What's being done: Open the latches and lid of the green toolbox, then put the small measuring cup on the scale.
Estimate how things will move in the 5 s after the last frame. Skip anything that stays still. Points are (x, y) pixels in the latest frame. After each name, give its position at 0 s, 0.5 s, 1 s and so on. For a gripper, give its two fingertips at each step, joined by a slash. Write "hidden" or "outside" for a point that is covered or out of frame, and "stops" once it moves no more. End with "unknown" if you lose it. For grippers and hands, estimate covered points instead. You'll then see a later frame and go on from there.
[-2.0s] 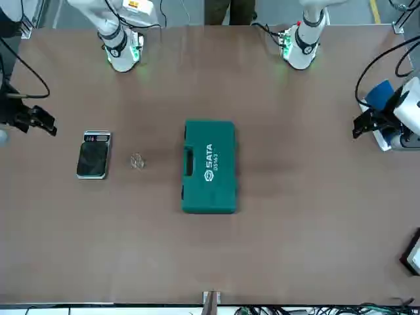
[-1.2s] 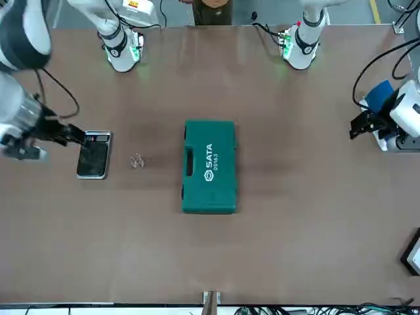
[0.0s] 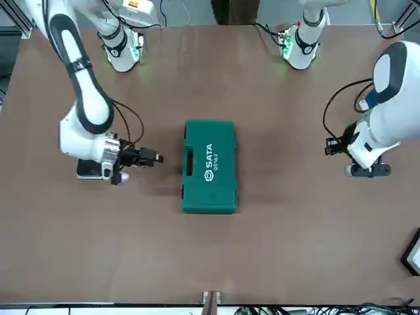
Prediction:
left gripper: (162, 162)/(163, 157) (175, 164)/(176, 159) (178, 163)/(179, 158) (182, 161)/(182, 156) (184, 162)/(184, 157) (185, 163)/(185, 159) (185, 165)/(185, 161) (186, 167)/(186, 163) (189, 165)/(189, 160) (195, 160)/(195, 156) (204, 152)/(204, 148)
right gripper: (326, 155)/(325, 150) (310, 154)/(309, 148) (304, 163)/(303, 158) (297, 172)/(297, 167) (293, 173)/(292, 169) (287, 175)/(286, 171) (279, 178)/(278, 174) (271, 181)/(271, 176) (268, 182)/(267, 177) stops

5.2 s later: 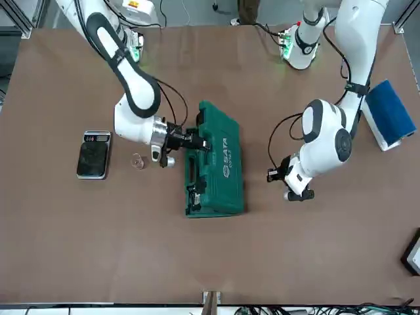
green toolbox: (215, 163) (216, 163) (217, 164) (225, 164) (230, 164) (233, 164) (234, 164) (235, 165) stops
left gripper: (208, 148)/(209, 144) (220, 138)/(221, 133) (232, 128)/(233, 123) (241, 125)/(242, 120) (235, 131)/(237, 126) (220, 143)/(221, 137) (176, 156)/(177, 150) (125, 147)/(126, 141) (85, 129)/(87, 123) (59, 119)/(62, 114) (80, 127)/(82, 120)
right gripper: (268, 182)/(267, 177) (270, 180)/(269, 175) (265, 175)/(264, 171) (268, 174)/(268, 169) (273, 173)/(272, 168) (278, 172)/(278, 167) (279, 171)/(278, 167) (282, 172)/(281, 168) (287, 172)/(286, 167) stops

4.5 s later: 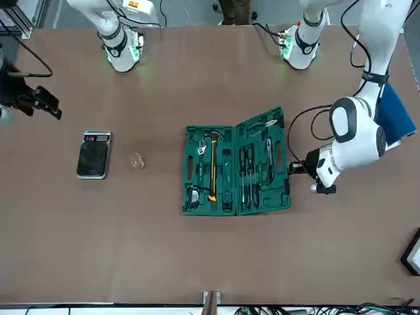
left gripper: (59, 119)/(62, 114) (80, 127)/(82, 120) (102, 136)/(104, 128) (124, 144)/(126, 136) (136, 153)/(140, 145) (141, 164)/(148, 157) (140, 166)/(148, 158) (140, 166)/(147, 159) stops
right gripper: (289, 175)/(288, 170) (288, 174)/(288, 169) (288, 173)/(287, 169) (288, 174)/(288, 169) (289, 178)/(288, 173) (288, 181)/(288, 177) (294, 182)/(293, 177) (301, 183)/(300, 178) (313, 179)/(312, 174) (333, 165)/(331, 159) (356, 143)/(353, 137)

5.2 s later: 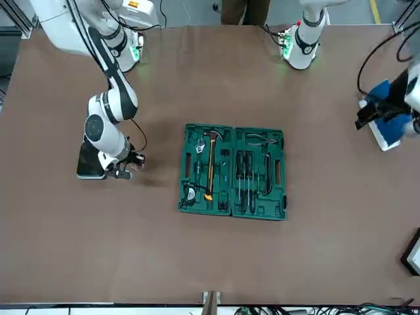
small clear measuring cup: (137, 162) (138, 163) (135, 163) (112, 161) (89, 158) stops
left gripper: (138, 165)/(144, 159) (138, 166)/(144, 160) (136, 165)/(142, 159) (113, 163)/(118, 157) (90, 161)/(95, 154) (90, 163)/(95, 156) (91, 164)/(98, 154) (91, 165)/(98, 154) (88, 161)/(96, 150) (74, 159)/(80, 149) (56, 157)/(60, 149)
right gripper: (358, 130)/(355, 123) (356, 127)/(354, 120) (352, 130)/(349, 123) (347, 132)/(345, 125) (342, 133)/(340, 127) (339, 136)/(337, 129) (339, 136)/(337, 130) (339, 136)/(337, 130) (339, 136)/(337, 130) (342, 134)/(340, 128) (346, 131)/(344, 125)

